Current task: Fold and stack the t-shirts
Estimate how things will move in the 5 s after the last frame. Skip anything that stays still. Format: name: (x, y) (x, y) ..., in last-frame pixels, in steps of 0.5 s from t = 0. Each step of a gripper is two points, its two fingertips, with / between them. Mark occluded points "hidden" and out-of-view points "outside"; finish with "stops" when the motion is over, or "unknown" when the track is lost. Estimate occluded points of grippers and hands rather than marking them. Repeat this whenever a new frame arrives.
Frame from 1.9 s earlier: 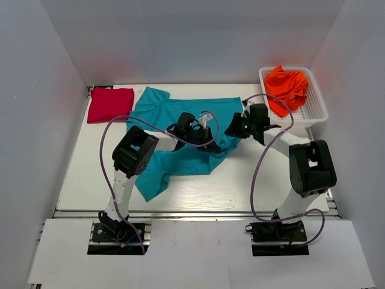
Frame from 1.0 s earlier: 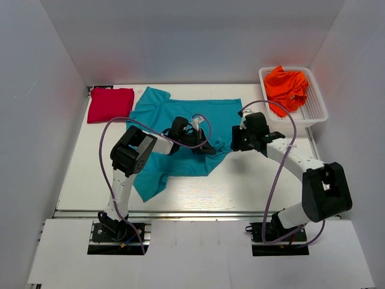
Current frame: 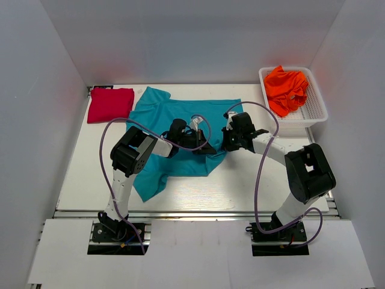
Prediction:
robot's left gripper: (216, 153)/(216, 153) (218, 152)/(218, 152) (220, 151)/(220, 151) (218, 154)/(218, 154) (216, 157)/(216, 157) (216, 157)/(216, 157) (216, 157)/(216, 157) (215, 158)/(215, 158) (215, 158)/(215, 158) (215, 159)/(215, 159) (226, 161)/(229, 167)
robot's right gripper: (222, 148)/(222, 148) (229, 141)/(229, 141) (230, 136)/(230, 136) (227, 134)/(228, 132) (233, 136)/(243, 133) (236, 145)/(243, 147) (233, 146)/(237, 148) (232, 145)/(236, 149) (233, 147)/(233, 147) (241, 144)/(241, 144) (254, 152)/(254, 152)

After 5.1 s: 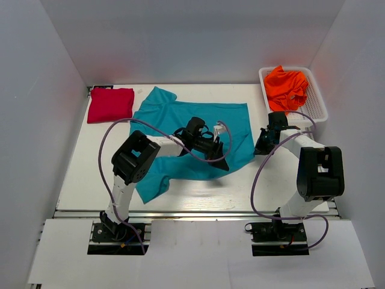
robot's left gripper: (226, 163)/(229, 169) (218, 153)/(224, 161) (183, 146)/(197, 150) (176, 150)/(190, 152) (175, 150)/(189, 151) (175, 150)/(189, 151) (174, 149)/(188, 150) (174, 149)/(187, 150) (174, 149)/(187, 151) (171, 151)/(185, 154) (157, 124)/(173, 124)
robot's right gripper: (255, 153)/(255, 153) (260, 155)/(273, 160) (236, 145)/(252, 147) (231, 153)/(241, 154) (232, 158)/(238, 159) (238, 161)/(238, 161) (253, 179)/(257, 180) (252, 167)/(271, 174) (234, 162)/(250, 168) (237, 155)/(252, 160) (234, 117)/(250, 121)

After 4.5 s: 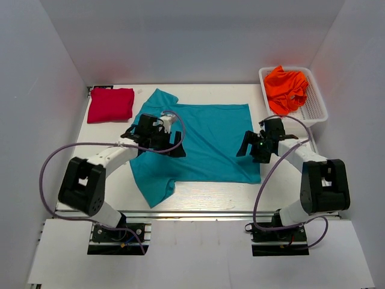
teal t-shirt: (189, 144) (189, 144) (189, 142) (191, 133) stops
robot's left gripper: (171, 151)/(185, 154) (157, 124)/(173, 124) (156, 115)/(171, 114) (160, 103)/(173, 103) (154, 104)/(169, 105) (151, 170)/(167, 168) (152, 178)/(169, 175) (144, 162)/(162, 156) (147, 158)/(164, 153) (147, 160)/(164, 154) (148, 157)/(164, 151)
robot's right gripper: (237, 155)/(252, 160) (234, 117)/(250, 121) (230, 107)/(244, 109) (231, 96)/(244, 100) (222, 91)/(237, 90) (239, 134)/(256, 139) (220, 146)/(235, 146) (179, 170)/(189, 167) (172, 173)/(178, 172) (176, 171)/(176, 171) (180, 180)/(181, 180)

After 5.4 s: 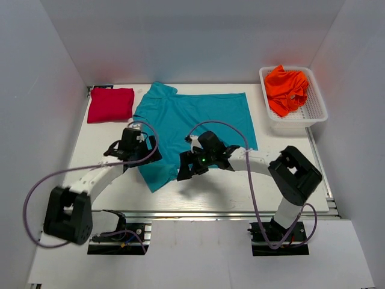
teal t-shirt: (189, 132) (189, 132) (189, 132) (189, 132) (189, 133) (189, 133) (191, 132) (192, 128) (191, 123) (191, 121) (191, 119)
robot's left gripper: (143, 162)/(161, 157) (142, 182)/(159, 177) (147, 192)/(157, 189) (159, 184)/(159, 184) (153, 186)/(153, 186) (151, 188)/(151, 188) (156, 169)/(156, 169) (156, 136)/(156, 136) (150, 125)/(150, 125) (148, 120)/(148, 120) (146, 117)/(154, 113)
robot's right gripper: (177, 178)/(189, 174) (215, 157)/(231, 160) (240, 163)/(257, 169) (246, 163)/(262, 171) (252, 163)/(263, 169) (255, 162)/(259, 164) (254, 163)/(254, 163) (253, 145)/(253, 145) (250, 128)/(250, 128) (250, 126)/(250, 126) (246, 121)/(254, 123)

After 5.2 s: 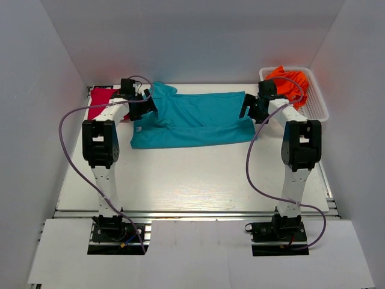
teal t-shirt: (191, 119) (191, 119) (191, 119) (191, 118) (191, 118) (192, 117) (191, 124) (188, 148) (187, 161) stops
robot's left gripper: (142, 118)/(156, 111) (143, 116)/(158, 109) (141, 113)/(156, 106) (140, 109)/(154, 102) (153, 102)/(168, 99) (168, 120)/(181, 120) (170, 120)/(181, 119) (160, 158)/(173, 155) (148, 136)/(165, 133) (133, 121)/(149, 118) (144, 119)/(145, 119)
robot's right gripper: (240, 118)/(256, 122) (228, 121)/(243, 124) (223, 128)/(237, 130) (224, 127)/(238, 128) (225, 120)/(239, 123) (225, 119)/(239, 122) (226, 120)/(239, 123) (228, 151)/(241, 155) (228, 141)/(242, 143) (226, 127)/(241, 130) (227, 125)/(242, 128)

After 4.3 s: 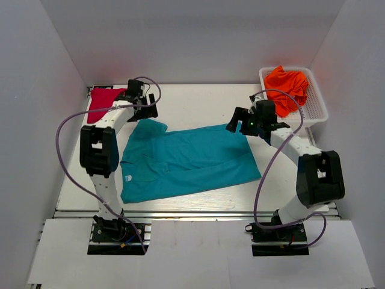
teal t-shirt: (187, 161) (187, 161) (187, 161) (187, 161) (187, 162) (187, 164) (188, 168) (188, 171) (188, 171) stops
robot's left gripper: (137, 120)/(154, 117) (140, 119)/(146, 118) (145, 119)/(145, 119) (145, 119)/(145, 119) (144, 128)/(144, 128) (142, 136)/(142, 136) (138, 156)/(138, 156) (137, 175)/(139, 174) (131, 172)/(146, 163) (154, 163)/(168, 158) (171, 174)/(185, 172)
robot's right gripper: (227, 127)/(242, 130) (225, 123)/(240, 126) (228, 122)/(243, 125) (233, 121)/(240, 122) (236, 124)/(236, 124) (240, 124)/(240, 124) (244, 130)/(244, 130) (246, 146)/(250, 146) (242, 145)/(259, 148) (221, 152)/(235, 154) (225, 156)/(240, 160)

